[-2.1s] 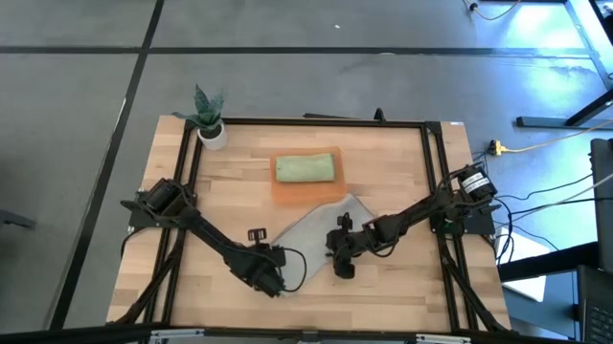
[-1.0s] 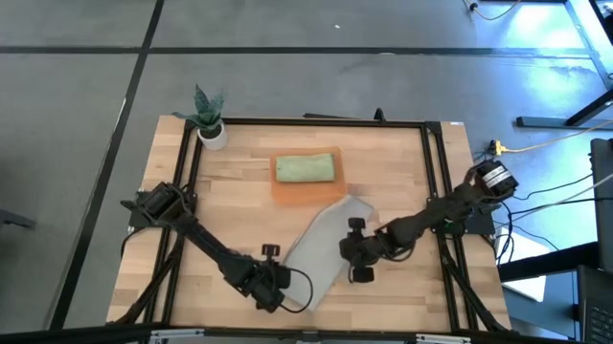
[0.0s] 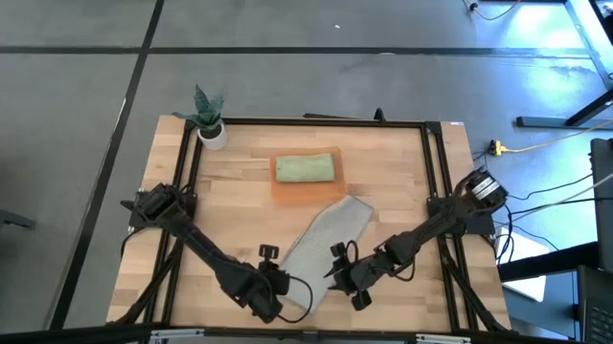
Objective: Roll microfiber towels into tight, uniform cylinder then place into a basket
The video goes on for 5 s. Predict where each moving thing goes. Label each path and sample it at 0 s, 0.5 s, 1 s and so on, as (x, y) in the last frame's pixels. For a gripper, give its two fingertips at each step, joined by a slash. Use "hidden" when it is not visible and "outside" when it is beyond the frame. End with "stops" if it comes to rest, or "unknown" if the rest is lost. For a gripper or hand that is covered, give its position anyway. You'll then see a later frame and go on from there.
gray microfiber towel: (323, 251) (323, 251) (323, 251) (323, 251) (324, 247) (327, 247) (330, 249) (333, 250) (336, 251) stops
robot's left gripper: (280, 272)/(279, 276) (274, 273)/(274, 277) (273, 272)/(273, 276) (277, 265)/(277, 269) (277, 266)/(276, 270) (278, 267)/(277, 271) (288, 274)/(287, 278) (293, 272)/(292, 276) (305, 284)/(304, 288) (312, 292)/(311, 296) (312, 291)/(311, 296)
robot's right gripper: (329, 288)/(325, 278) (319, 308)/(314, 298) (319, 311)/(313, 302) (319, 301)/(315, 292) (315, 291)/(315, 290) (319, 284)/(319, 284) (330, 303)/(330, 302) (340, 298)/(340, 298) (343, 286)/(344, 285) (340, 280)/(340, 279) (342, 267)/(342, 267)

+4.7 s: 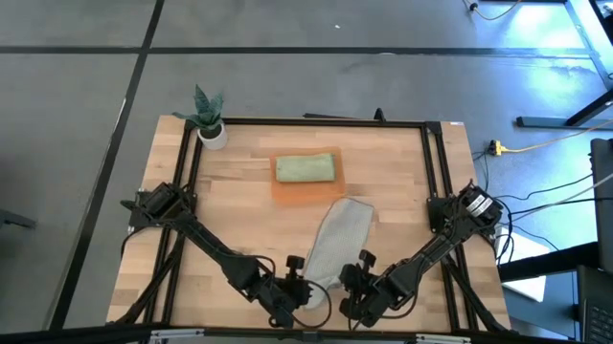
robot's left gripper: (312, 291)/(311, 296) (312, 290)/(312, 294) (310, 291)/(308, 295) (312, 286)/(311, 290) (313, 278)/(311, 285) (313, 276)/(310, 283) (312, 276)/(309, 282) (314, 273)/(310, 278) (311, 271)/(308, 276) (312, 267)/(310, 272) (313, 270)/(312, 272)
robot's right gripper: (339, 278)/(339, 278) (348, 261)/(348, 261) (345, 257)/(345, 257) stops

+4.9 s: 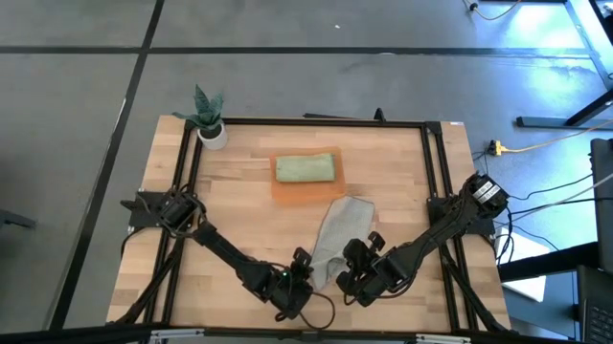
robot's left gripper: (313, 269)/(311, 274) (310, 272)/(310, 272) (309, 271)/(309, 271) (306, 259)/(306, 259) (305, 257)/(305, 257) (304, 256)/(304, 256) (303, 256)/(303, 256) (303, 256)/(303, 256) (304, 255)/(304, 255) (304, 252)/(305, 256) (298, 239)/(299, 244)
robot's right gripper: (344, 255)/(345, 255) (352, 268)/(352, 268) (360, 284)/(360, 283) (358, 274)/(358, 274) (357, 272)/(357, 271) (356, 274)/(359, 269) (348, 278)/(352, 266) (335, 284)/(338, 271) stops

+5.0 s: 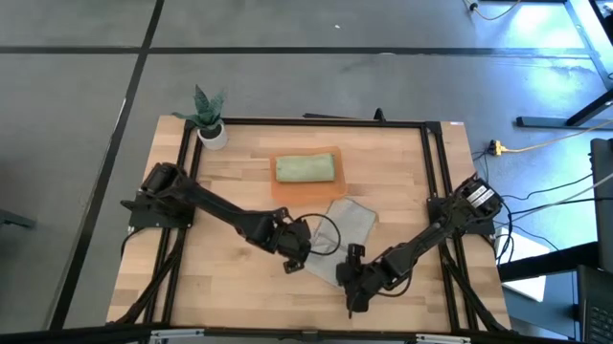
gray microfiber towel: (340, 242) (338, 243) (338, 243) (338, 243) (339, 241) (341, 238) (347, 231) (350, 224) (355, 222) (361, 220) (367, 230)
robot's left gripper: (298, 239)/(299, 244) (294, 242)/(296, 247) (293, 244)/(295, 250) (293, 244)/(295, 250) (293, 244)/(295, 250) (293, 244)/(295, 250) (293, 245)/(294, 251) (294, 246)/(295, 251) (295, 246)/(296, 251) (297, 244)/(298, 249) (311, 239)/(312, 245)
robot's right gripper: (339, 285)/(340, 272) (341, 289)/(340, 275) (343, 292)/(341, 279) (344, 286)/(343, 274) (342, 274)/(342, 273) (342, 274)/(342, 273) (352, 248)/(352, 247) (356, 230)/(357, 230) (370, 220)/(371, 219) (378, 218)/(379, 218) (367, 259)/(368, 259)

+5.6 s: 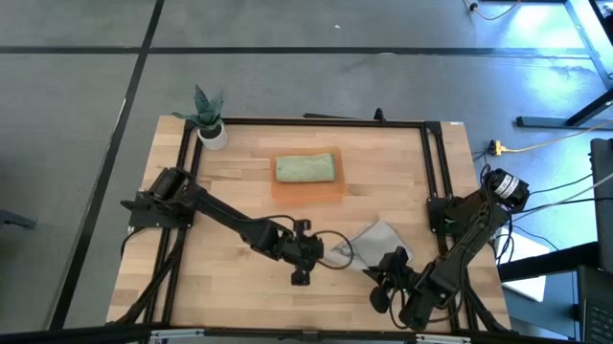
gray microfiber towel: (373, 250) (373, 250) (373, 250) (372, 250) (368, 251) (358, 252) (359, 248) stops
robot's left gripper: (316, 249)/(316, 255) (322, 253)/(321, 258) (328, 255)/(327, 260) (327, 256)/(327, 260) (319, 262)/(319, 262) (312, 279)/(312, 279) (322, 283)/(322, 283) (334, 274)/(334, 274) (336, 265)/(336, 265) (338, 260)/(338, 260) (338, 256)/(338, 256)
robot's right gripper: (364, 270)/(364, 269) (367, 272)/(368, 272) (368, 272)/(368, 271) (368, 272)/(368, 271) (369, 273)/(369, 272) (362, 261)/(362, 260) (365, 250)/(366, 249) (376, 260)/(376, 259) (384, 271)/(385, 270) (384, 265)/(385, 263) (382, 267)/(385, 260)

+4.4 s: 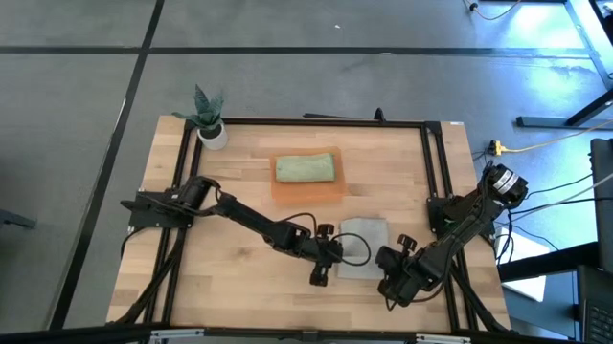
robot's right gripper: (384, 265)/(385, 264) (383, 267)/(385, 262) (374, 268)/(378, 257) (360, 269)/(363, 258) (362, 267)/(365, 256) (362, 268)/(365, 257) (362, 268)/(365, 257) (363, 276)/(364, 264) (366, 287)/(365, 275) (364, 282)/(364, 270) (364, 275)/(365, 264)

